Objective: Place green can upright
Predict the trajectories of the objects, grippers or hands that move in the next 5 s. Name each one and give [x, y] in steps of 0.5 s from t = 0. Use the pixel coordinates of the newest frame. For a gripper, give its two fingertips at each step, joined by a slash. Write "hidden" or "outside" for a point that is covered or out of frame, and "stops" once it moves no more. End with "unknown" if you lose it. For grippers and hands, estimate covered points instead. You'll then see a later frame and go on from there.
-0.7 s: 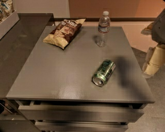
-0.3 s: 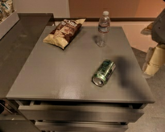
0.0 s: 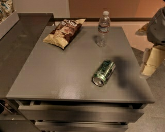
green soda can: [104, 73] [104, 73] [104, 73] [104, 73] [104, 73] [104, 73] [104, 73] [103, 72] [101, 68] [100, 64] [99, 59]
robot gripper: [136, 34]/[143, 78] [116, 39]/[132, 81] [97, 44]/[124, 82] [87, 51]/[121, 82] [83, 57]/[121, 82] [83, 63]/[123, 81] [88, 68]/[118, 80] [93, 71]/[111, 79] [91, 66]/[108, 75] [91, 61]/[104, 71] [92, 55]/[101, 66]

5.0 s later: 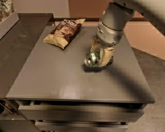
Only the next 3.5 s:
green soda can: [99, 59] [100, 58] [102, 57] [102, 55] [102, 55] [103, 56] [105, 58] [106, 59]
robot gripper: [92, 55]/[101, 66] [95, 52]/[101, 64] [99, 49]/[101, 61] [100, 48]/[100, 60] [102, 47]/[100, 59] [104, 48]/[102, 60] [106, 50]/[104, 61] [108, 51]/[106, 63]

